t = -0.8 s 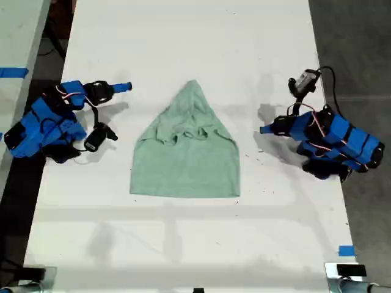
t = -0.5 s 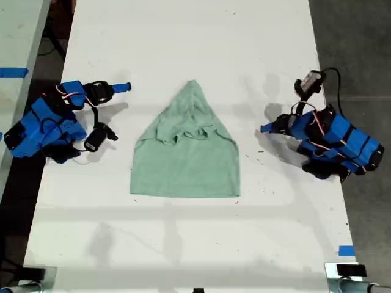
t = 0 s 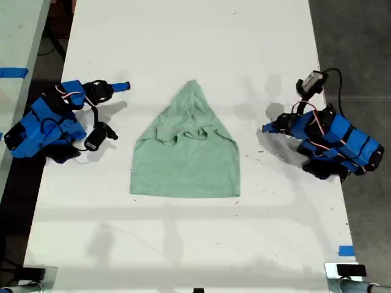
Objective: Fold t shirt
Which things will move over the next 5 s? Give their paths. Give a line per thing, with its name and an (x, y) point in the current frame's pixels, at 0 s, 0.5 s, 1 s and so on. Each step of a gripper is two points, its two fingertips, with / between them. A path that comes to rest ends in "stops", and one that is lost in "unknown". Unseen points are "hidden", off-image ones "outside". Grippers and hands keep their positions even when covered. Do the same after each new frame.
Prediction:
green t-shirt: (186, 150) (186, 150) (186, 154) (187, 157) stops
robot's right gripper: (272, 131)/(268, 129) (263, 146)/(253, 144) (230, 165)/(224, 165) (232, 154)/(231, 154) (205, 171)/(197, 175) (229, 143)/(213, 147) (263, 134)/(262, 134) (266, 133)/(265, 133) stops

